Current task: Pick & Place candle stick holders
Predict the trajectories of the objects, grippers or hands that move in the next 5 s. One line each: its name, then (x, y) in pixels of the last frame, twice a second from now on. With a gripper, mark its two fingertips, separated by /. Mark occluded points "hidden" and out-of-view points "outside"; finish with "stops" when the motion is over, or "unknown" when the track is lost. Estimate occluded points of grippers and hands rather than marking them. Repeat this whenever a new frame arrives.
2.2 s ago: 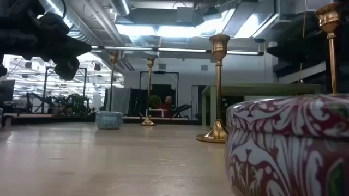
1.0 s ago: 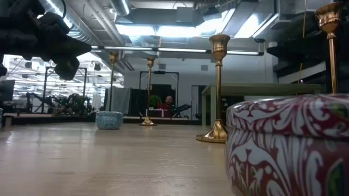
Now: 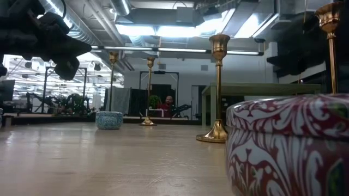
brass candlestick holder: (333, 79) (333, 79) (333, 79) (333, 79) (333, 79) (333, 79) (333, 79) (332, 79) (321, 62) (292, 29) (263, 18)
robot's right gripper: (279, 46)/(267, 61) (277, 21)/(261, 40) outside/(265, 18) outside/(297, 22) outside/(305, 45) outside/(303, 69) outside/(316, 74) (337, 67)/(325, 70) (322, 52)/(320, 53) (290, 23)/(290, 23) (259, 13)/(259, 13)

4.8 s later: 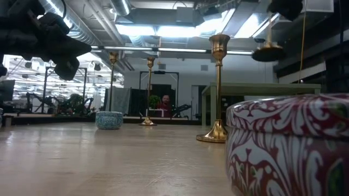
brass candlestick holder: (269, 13) (258, 27) (269, 43) (266, 51) (268, 55) (277, 59) (277, 63) (275, 65) stops
robot's right gripper: (267, 12)/(267, 12) (256, 23)/(256, 23) (270, 39)/(270, 39) (263, 49)/(263, 49) (269, 50)/(269, 50) (277, 53)/(278, 53) (277, 57)/(278, 57) (274, 60)/(278, 60) (268, 63)/(280, 62) (273, 62)/(286, 64) (283, 55)/(290, 58)

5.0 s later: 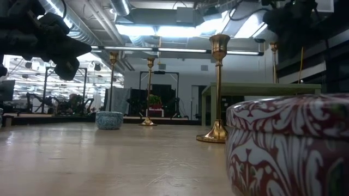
brass candlestick holder: (218, 89) (218, 89) (218, 89) (218, 89) (218, 89) (216, 83) (203, 53) (190, 23) (194, 5) (197, 31) (215, 50)
robot's right gripper: (282, 55)/(290, 59) (282, 55)/(279, 61) (266, 74)/(256, 78) (238, 81)/(226, 83) (228, 79)/(214, 82) (212, 82)/(206, 83) (197, 76)/(196, 76) (181, 17)/(181, 18) outside/(188, 1) (193, 28)/(193, 29) (212, 50)/(213, 50)

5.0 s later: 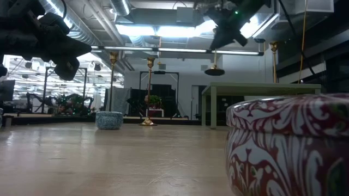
brass candlestick holder: (215, 50) (238, 53) (249, 59) (257, 65) (256, 67) stops
robot's right gripper: (212, 50)/(213, 50) (234, 53)/(235, 53) (243, 60)/(244, 60) (254, 66)/(256, 66) (252, 69)/(253, 69) (246, 70)/(255, 70) (249, 66)/(258, 67) (250, 60)/(259, 62) (252, 46)/(255, 54) (283, 43)/(272, 56) (307, 26)/(284, 56)

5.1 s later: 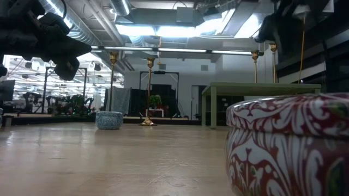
pink patterned candle tin: hidden hidden hidden hidden hidden hidden (316, 56) (272, 45) (254, 46) (255, 53) (270, 57)
robot's right gripper: (322, 15)/(289, 55) outside outside outside outside outside (318, 44)/(304, 67) (268, 34)/(269, 52) (249, 38)/(256, 51) (248, 50)/(258, 59) (264, 56)/(280, 60)

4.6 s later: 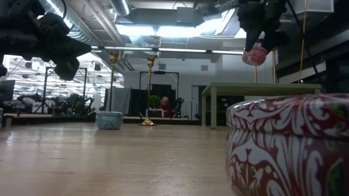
pink patterned candle tin: (255, 54) (274, 58) (288, 65) (291, 73) (290, 75) (289, 76) (289, 78) stops
robot's right gripper: (248, 52)/(260, 60) (270, 57)/(286, 60) (281, 66)/(299, 66) (280, 75)/(299, 75) (280, 75)/(299, 75) (276, 75)/(297, 75) (269, 62)/(291, 64) (264, 50)/(283, 56) (258, 40)/(265, 52) (222, 42)/(217, 56) (234, 51)/(204, 72)

